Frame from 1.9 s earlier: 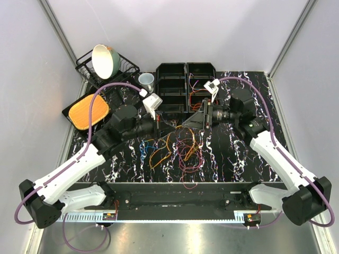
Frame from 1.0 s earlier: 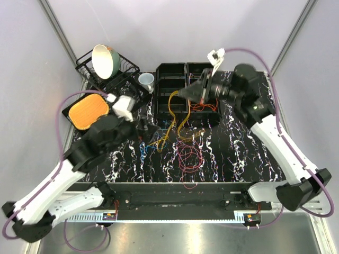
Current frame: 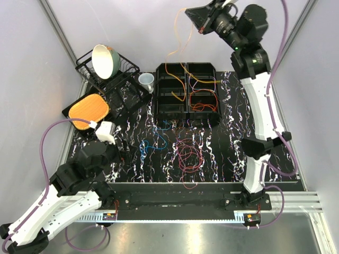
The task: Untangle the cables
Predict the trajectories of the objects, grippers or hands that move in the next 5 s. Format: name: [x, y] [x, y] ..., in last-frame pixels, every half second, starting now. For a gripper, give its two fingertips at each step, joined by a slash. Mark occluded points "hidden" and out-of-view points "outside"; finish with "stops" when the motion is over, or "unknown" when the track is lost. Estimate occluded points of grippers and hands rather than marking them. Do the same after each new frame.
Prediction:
yellow cable: [185, 60] [173, 74] [168, 82] [168, 86] [161, 91] [169, 93] [175, 96] [173, 100] [170, 104] stops
right gripper: [185, 11]/[185, 12] [174, 33]/[174, 34] [167, 46]/[167, 48] [164, 54]/[164, 56] [163, 65]/[163, 66] [185, 72]/[186, 74] [198, 78]/[199, 79] [192, 86]/[193, 87] [184, 94]/[186, 95] [181, 98]/[185, 99] [182, 87]/[190, 88]

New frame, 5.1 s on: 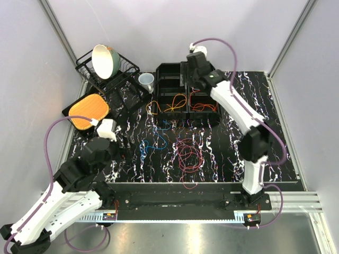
blue cable: [155, 141] [155, 141] [155, 141] [155, 141] [155, 141] [156, 125] [156, 142] [166, 151] [169, 146] stops
left gripper: [131, 144]/[129, 159] [145, 140]/[143, 155] [153, 142]/[149, 153] [156, 142]/[151, 151] [156, 143]/[153, 149] [151, 120]/[150, 123] [154, 117]/[154, 119] [160, 130]/[160, 131] [162, 127]/[162, 128] [162, 124]/[162, 125] [162, 123]/[162, 125]
right gripper: [182, 85]/[191, 87] [192, 105]/[201, 107] [193, 119]/[203, 121] [194, 122]/[204, 124] [194, 124]/[204, 125] [195, 115]/[205, 117] [188, 109]/[201, 115] [178, 124]/[194, 129] [175, 132]/[191, 135] [170, 138]/[185, 141] [166, 140]/[178, 142]

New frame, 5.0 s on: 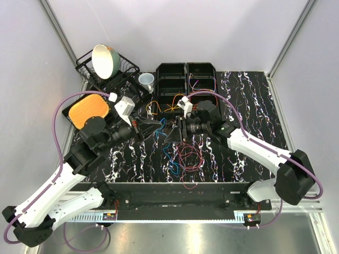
blue cable: [166, 146] [161, 114] [167, 92] [167, 72] [168, 65] [171, 63] [176, 72] [177, 80] [172, 83] [168, 86] [168, 86]
left gripper: [162, 123]/[162, 125] [162, 140]/[154, 149] [148, 149]/[141, 161] [137, 149]/[132, 162] [134, 147]/[130, 161] [132, 146]/[130, 161] [132, 145]/[129, 160] [132, 145]/[129, 160] [132, 145]/[129, 159] [131, 144]/[128, 158] [156, 148]/[152, 161]
right gripper: [165, 140]/[177, 142] [164, 105]/[167, 107] [167, 72]/[168, 74] [169, 53]/[171, 55] [172, 48]/[173, 50] [174, 48]/[175, 49] [178, 64]/[179, 65] [180, 75]/[183, 76] [178, 75]/[186, 76] [182, 81]/[192, 83] [192, 107]/[202, 110]

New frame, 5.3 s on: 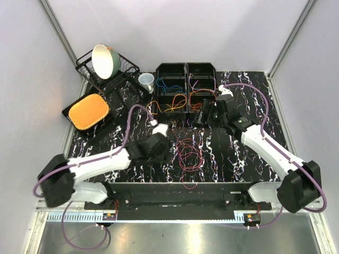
pink cable: [189, 159] [189, 160] [189, 159] [186, 153] [184, 139] [181, 118] [176, 127] [176, 157] [177, 160] [176, 164] [177, 164]
left gripper: [172, 151]/[167, 162] [183, 149]/[180, 157] [183, 149]/[181, 151] [183, 133]/[181, 135] [177, 134]/[175, 136] [172, 95]/[170, 97] [162, 105]/[161, 107] [168, 147]/[166, 150] [168, 154]/[166, 156] [166, 161]/[164, 163] [168, 160]/[166, 163]
right gripper: [197, 122]/[207, 125] [199, 125]/[208, 128] [200, 126]/[209, 128] [201, 123]/[211, 126] [203, 120]/[212, 123] [204, 120]/[214, 123] [204, 120]/[214, 123] [201, 129]/[210, 132] [194, 144]/[203, 148] [187, 154]/[197, 159] [182, 160]/[193, 164]

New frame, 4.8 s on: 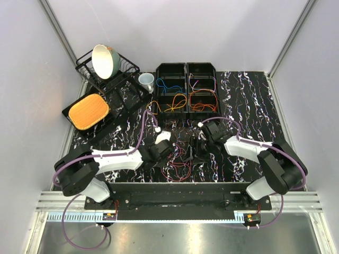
pink cable: [176, 165] [179, 163] [176, 165] [175, 164] [174, 163] [173, 162] [173, 162] [173, 162] [172, 159] [166, 112] [171, 77]
left gripper: [167, 161]/[165, 164] [171, 159]/[169, 161] [174, 158]/[172, 160] [170, 155]/[167, 161] [164, 152]/[159, 162] [150, 152]/[146, 165] [132, 148]/[129, 163] stops
right gripper: [183, 159]/[195, 163] [180, 161]/[190, 165] [178, 161]/[185, 164] [179, 155]/[187, 158] [181, 146]/[191, 150] [182, 146]/[193, 150] [182, 148]/[193, 151] [179, 147]/[188, 149] [183, 147]/[185, 149] [174, 107]/[175, 109] [183, 63]/[184, 65]

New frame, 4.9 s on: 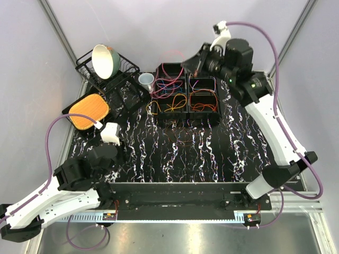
pink cable: [168, 78] [180, 74] [189, 57] [203, 53] [200, 60] [199, 67] [201, 70] stops
left gripper: [130, 148]/[127, 162] [132, 148]/[129, 162] [132, 146]/[128, 161] [123, 146]/[117, 161] [122, 146]/[117, 161] [122, 145]/[118, 161] [120, 144]/[115, 160] [128, 137]/[124, 152] [165, 122]/[161, 137] [178, 120]/[174, 133] [180, 123]/[176, 135]
right gripper: [181, 63]/[182, 66] [188, 60]/[189, 61] [196, 48]/[197, 49] [206, 48]/[208, 49] [201, 49]/[207, 51] [197, 53]/[206, 55] [197, 59]/[206, 64] [196, 74]/[207, 81] [203, 87]/[214, 94] [208, 104]/[219, 109] [210, 110]/[220, 114]

